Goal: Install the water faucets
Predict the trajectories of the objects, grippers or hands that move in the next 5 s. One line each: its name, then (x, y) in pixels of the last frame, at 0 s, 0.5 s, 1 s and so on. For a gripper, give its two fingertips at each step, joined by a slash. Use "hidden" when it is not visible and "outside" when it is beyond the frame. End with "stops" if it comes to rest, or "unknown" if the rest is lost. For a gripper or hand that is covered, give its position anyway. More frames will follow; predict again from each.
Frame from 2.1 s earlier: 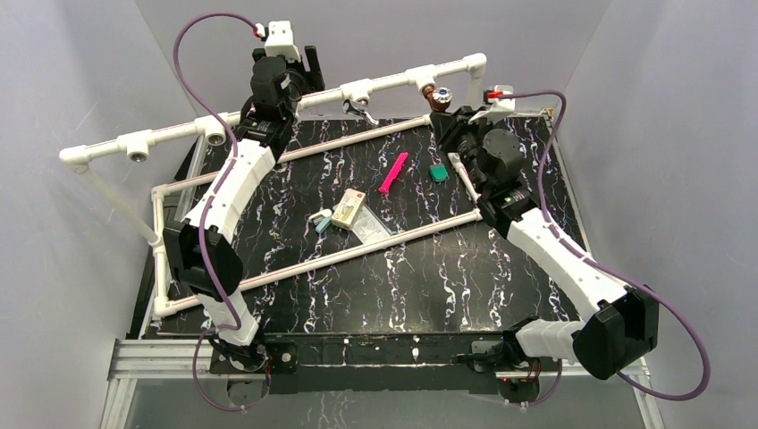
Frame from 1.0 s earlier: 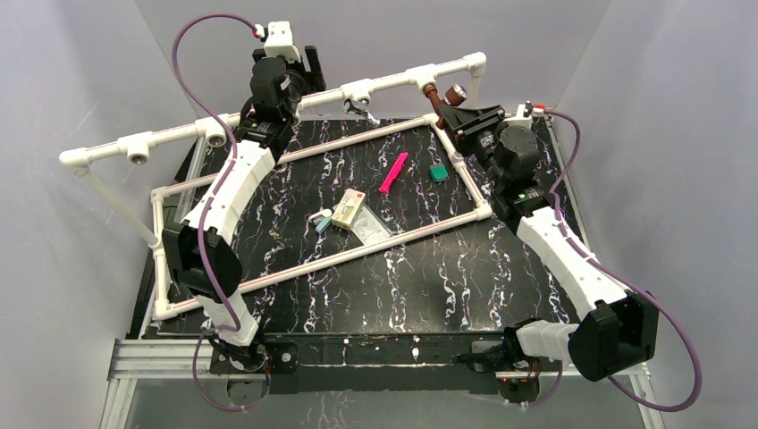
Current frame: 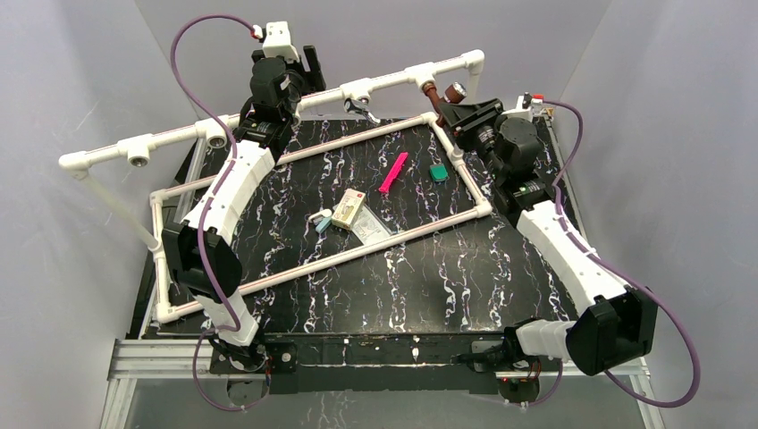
robot's right gripper: (443, 103)/(446, 110) (440, 88)/(446, 96) (440, 87)/(446, 95) (444, 88)/(443, 100) (443, 90)/(438, 103) (443, 89)/(438, 104) (438, 82)/(431, 106) (436, 88)/(430, 113) (434, 92)/(428, 118) (432, 110)/(436, 132) (447, 130)/(474, 128)

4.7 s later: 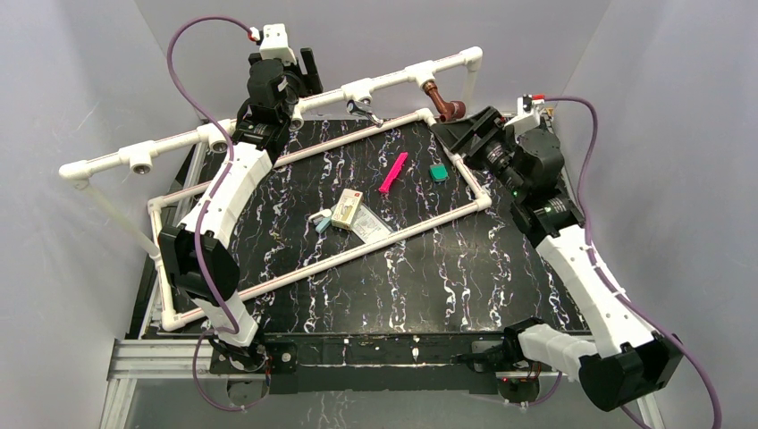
robot's right gripper: (434, 124)/(449, 136) (455, 136)/(487, 123) (451, 140)/(481, 114) (439, 129)/(465, 102) (435, 109)/(457, 87) (437, 104)/(443, 97) (435, 101)/(443, 95) (437, 96)/(447, 93) (431, 96)/(444, 93) (432, 102)/(469, 83) (429, 117)/(462, 93)

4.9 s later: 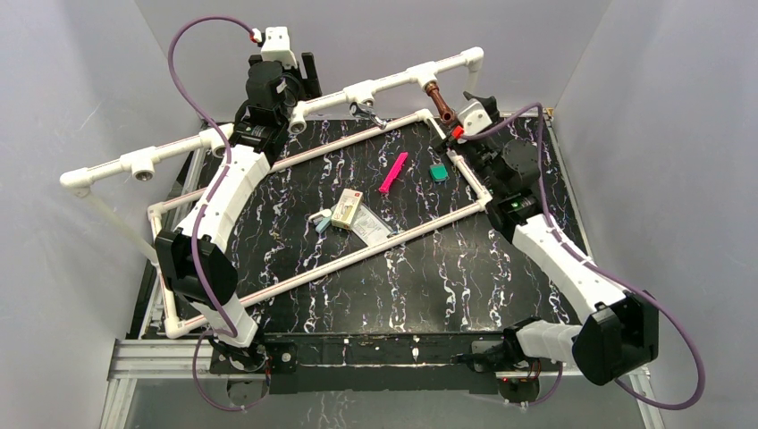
robot's right gripper: (429, 117)/(463, 93) (429, 113)/(455, 95) (433, 103)/(449, 93) (433, 102)/(442, 97) (429, 99)/(436, 100) (431, 95)/(431, 101) (433, 93)/(430, 101) (438, 84)/(429, 103) (441, 85)/(432, 109) (440, 101)/(433, 125) (443, 120)/(444, 142)

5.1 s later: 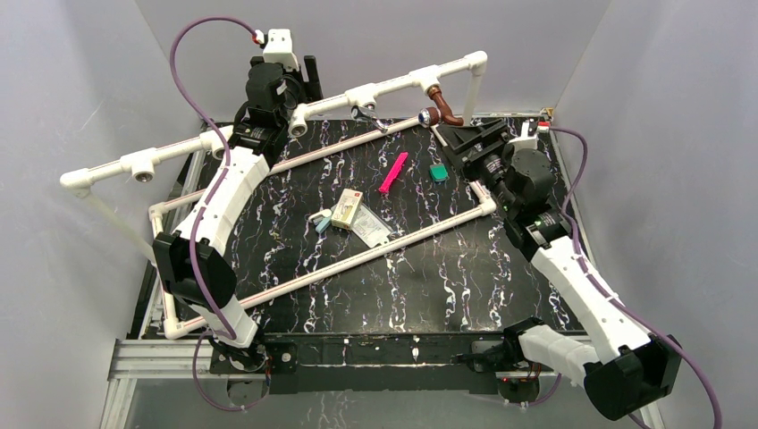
robot's right gripper: (441, 126)/(447, 145) (447, 137)/(476, 135) (449, 141)/(481, 112) (437, 134)/(457, 103) (427, 124)/(441, 99) (429, 111)/(437, 100) (429, 108)/(443, 99) (433, 99)/(447, 100) (442, 99)/(447, 108) stops

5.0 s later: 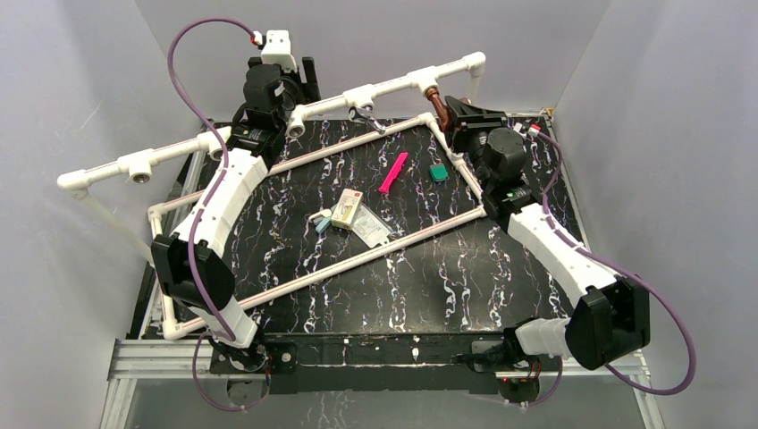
robot's right gripper: (446, 99)/(442, 111) (432, 111)/(429, 134) (445, 113)/(446, 133) (448, 135)/(468, 148) (446, 148)/(480, 127) (453, 138)/(479, 107) (444, 127)/(460, 96) (444, 111)/(456, 85) (448, 104)/(456, 91) (440, 111)/(452, 100) (432, 114)/(446, 111)

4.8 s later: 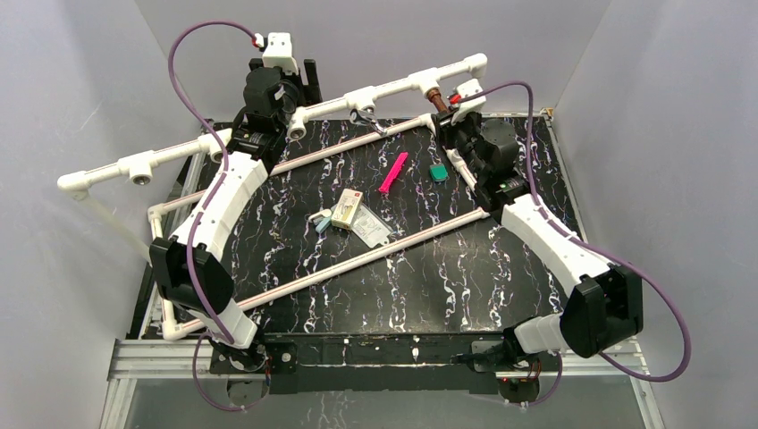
robot's right gripper: (433, 113)/(448, 107) (429, 113)/(440, 118) (429, 106)/(428, 117) (430, 102)/(425, 115) (436, 98)/(428, 119) (446, 108)/(436, 133) (450, 132)/(452, 154) (458, 143)/(486, 147) (457, 151)/(488, 127) (446, 143)/(466, 115) (428, 127)/(442, 102)

